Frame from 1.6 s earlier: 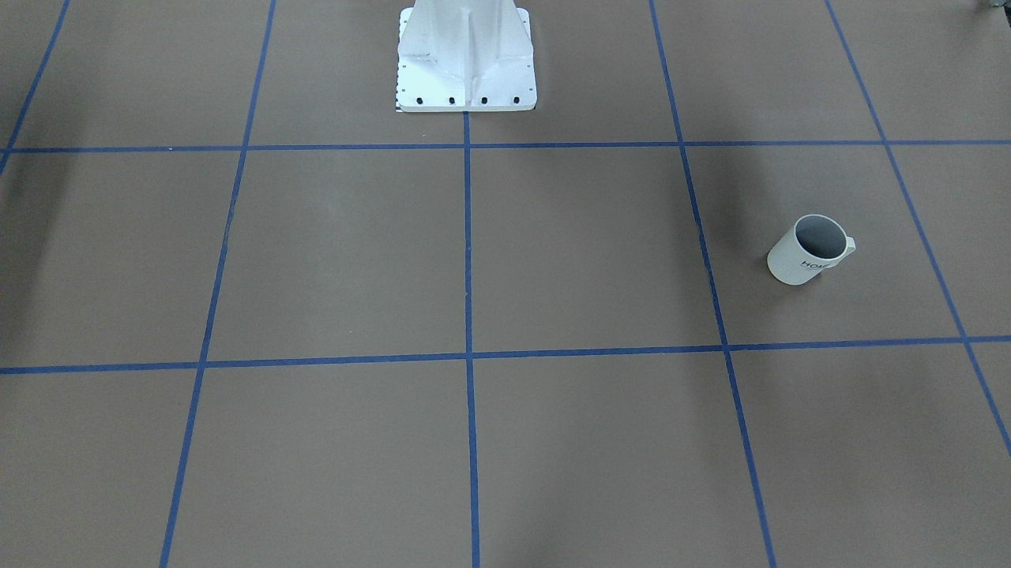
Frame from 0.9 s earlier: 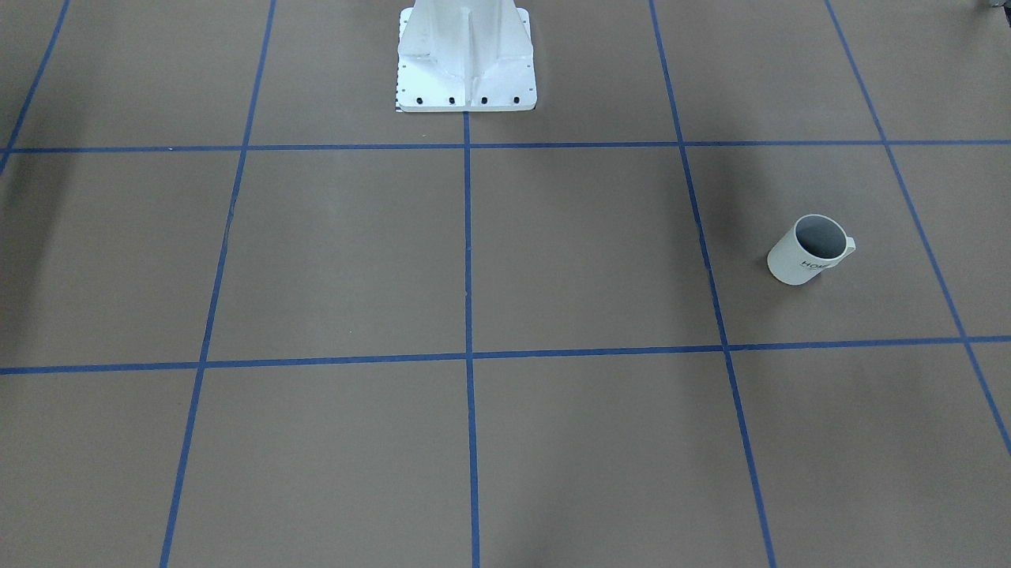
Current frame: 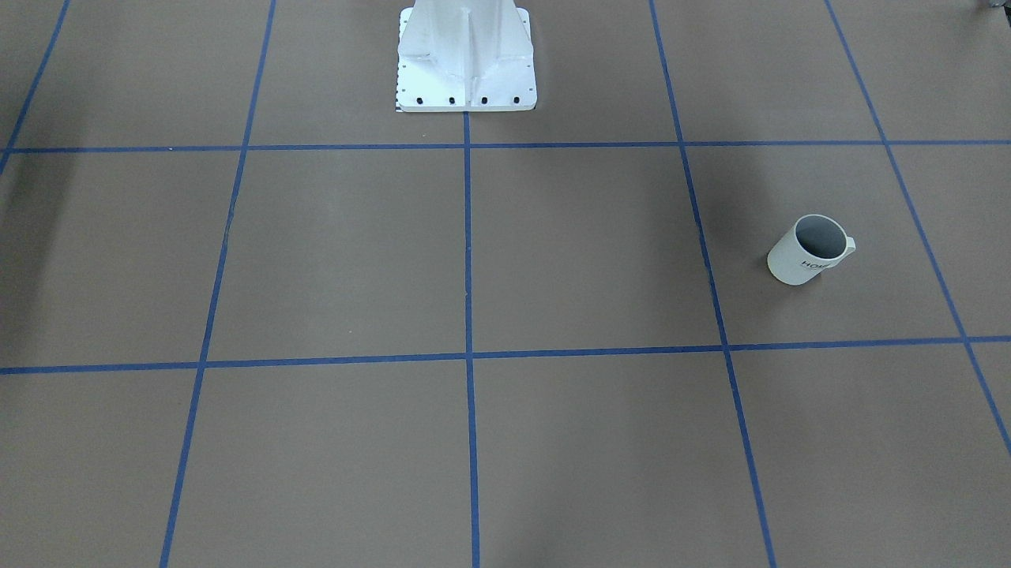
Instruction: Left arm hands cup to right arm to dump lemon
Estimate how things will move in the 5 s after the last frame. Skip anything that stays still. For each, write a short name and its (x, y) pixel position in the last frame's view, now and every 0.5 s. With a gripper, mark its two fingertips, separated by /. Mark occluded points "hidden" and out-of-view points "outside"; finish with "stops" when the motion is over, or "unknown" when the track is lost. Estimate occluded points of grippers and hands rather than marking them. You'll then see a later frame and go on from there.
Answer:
robot's left gripper: outside (991, 203)/(948, 224) (912, 190)/(878, 219) (873, 193)/(840, 221) (861, 205)/(827, 234) (858, 215)/(826, 241) (844, 218)/(816, 239) (833, 227)/(822, 235) (823, 220)/(822, 221) (832, 213)/(831, 214) (848, 229)/(846, 230)

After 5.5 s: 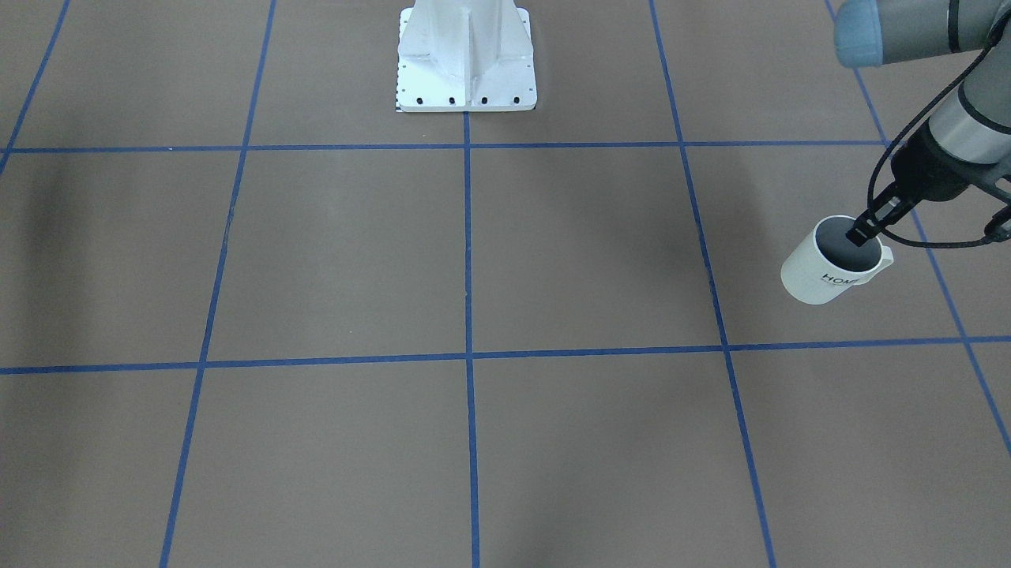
white mug: (832, 260) (784, 268) (735, 276) (661, 280) (578, 282) (533, 285) (489, 287) (474, 277) (458, 267) (441, 254) (424, 241)
yellow-green lemon: hidden hidden (712, 287) hidden hidden hidden (476, 294) (462, 284) (447, 274) (431, 260) (414, 247)
robot's left gripper: (855, 239)/(853, 240) (837, 241)/(835, 243) (779, 245)/(777, 246) (681, 257)/(679, 259) (615, 263)/(613, 264) (580, 269)/(577, 270) (527, 271)/(524, 271) (514, 267)/(511, 267) (496, 260)/(493, 260) (477, 246)/(474, 247) (457, 233)/(454, 234)
robot's right gripper: outside outside (34, 298)/outside (101, 292)/(16, 338) (158, 293)/(76, 344) (252, 270)/(190, 327) (354, 228)/(310, 287) (387, 212)/(347, 272) (406, 204)/(369, 264) stops

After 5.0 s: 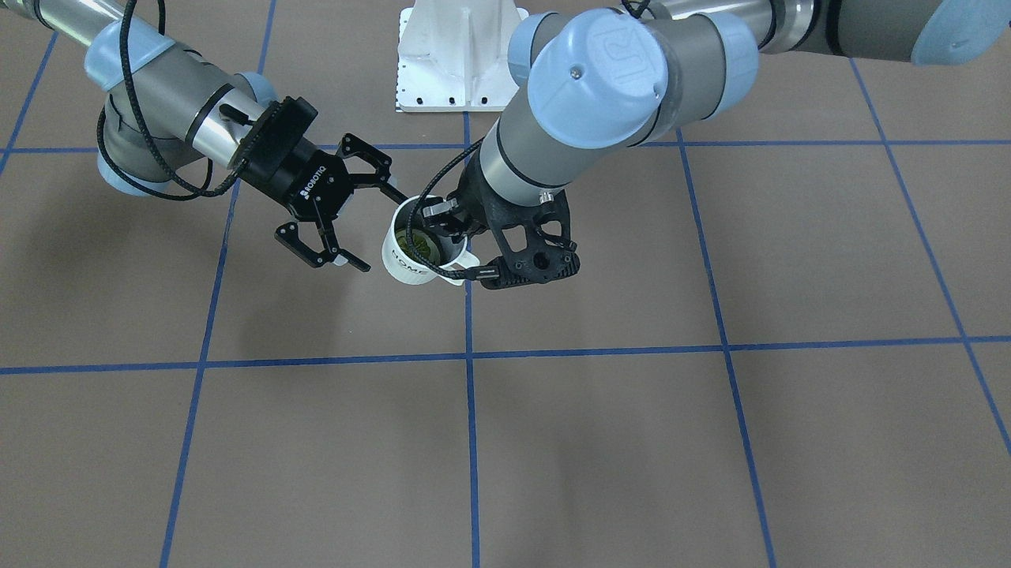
white mug: (425, 241) (408, 233) (403, 230) (400, 228) (396, 226) (380, 231) (364, 237) (207, 285) hidden hidden hidden
yellow-green lemon: (415, 248) (400, 239) (396, 237) (393, 235) (390, 234) (373, 239) (356, 245) (213, 290) hidden hidden hidden
robot's left gripper: (459, 234)/(456, 235) (440, 225)/(438, 226) (434, 222)/(431, 222) (430, 219)/(427, 219) (430, 217)/(423, 217) (456, 213)/(393, 214) (464, 212)/(390, 214) (473, 219)/(399, 223) (479, 222)/(404, 226) (484, 223)/(408, 228) (497, 230)/(421, 236)
robot's right gripper: (409, 208)/(371, 267) (410, 207)/(373, 266) (412, 206)/(375, 265) (413, 207)/(378, 263) (412, 208)/(378, 262) (406, 211)/(372, 264) (372, 223)/(336, 275) (250, 271)/(198, 321) (35, 314)/outside outside outside

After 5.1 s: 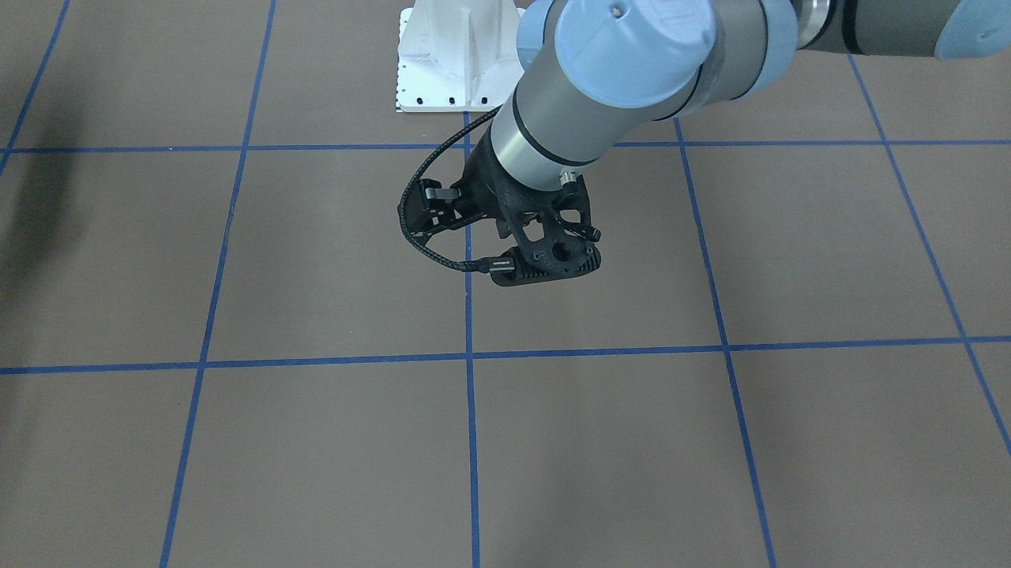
robot's left gripper: (499, 231)/(423, 237) (512, 238)/(437, 246) (529, 249)/(455, 259) (537, 254)/(463, 265) (551, 263)/(478, 276) (560, 267)/(487, 281) (561, 268)/(489, 282) (563, 269)/(490, 283) (565, 272)/(492, 287) stops

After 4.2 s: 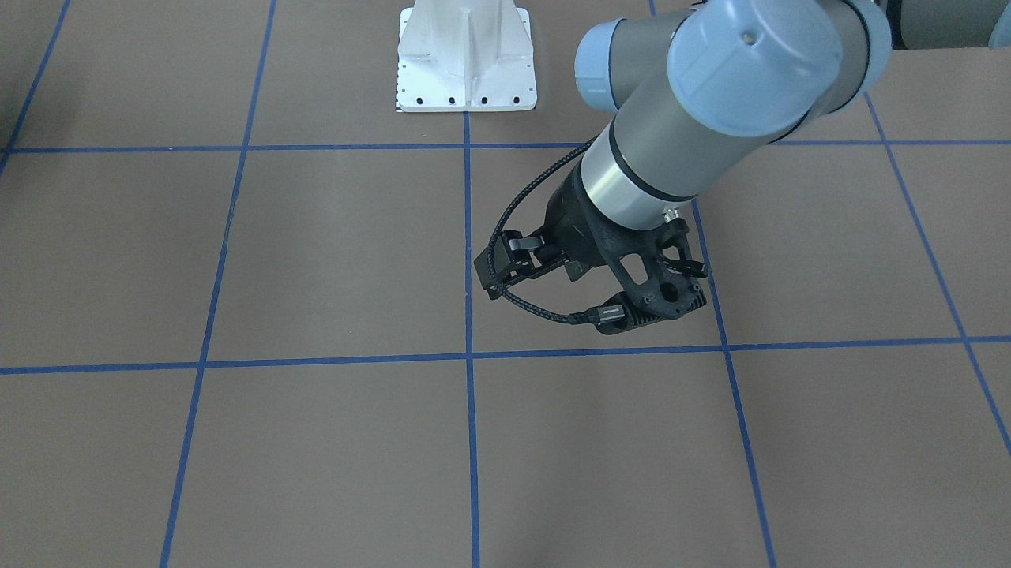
robot's left gripper: (566, 274)/(493, 288) (566, 276)/(493, 291) (566, 279)/(492, 293) (566, 285)/(491, 298) (567, 289)/(491, 301) (574, 292)/(498, 304) stops

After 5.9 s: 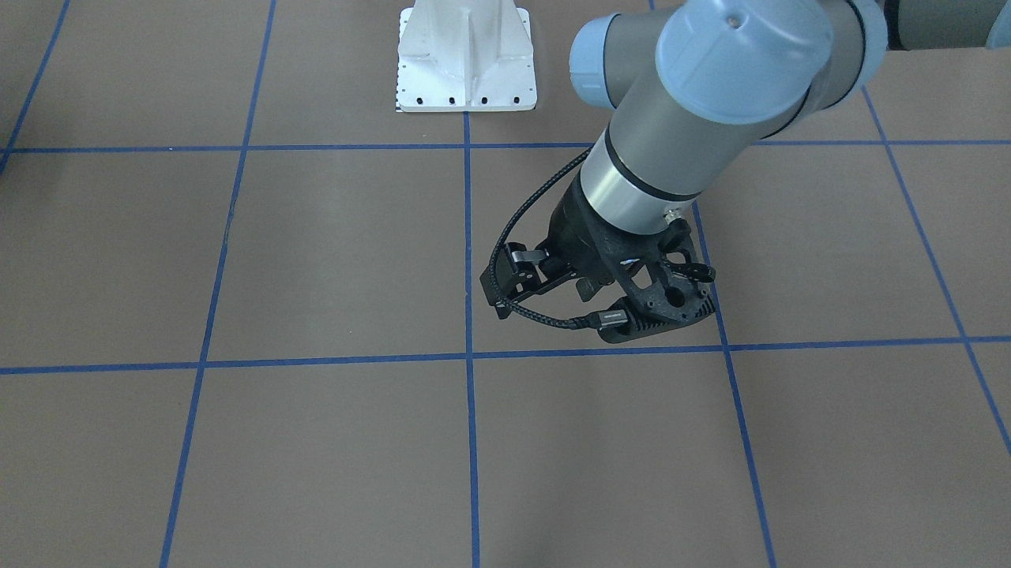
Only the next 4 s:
robot's left gripper: (578, 294)/(502, 308) (578, 294)/(503, 309) (578, 295)/(503, 309) (581, 296)/(506, 311) (591, 300)/(518, 314) (594, 300)/(522, 314) (598, 299)/(526, 314) (609, 301)/(537, 317) (633, 304)/(563, 321)

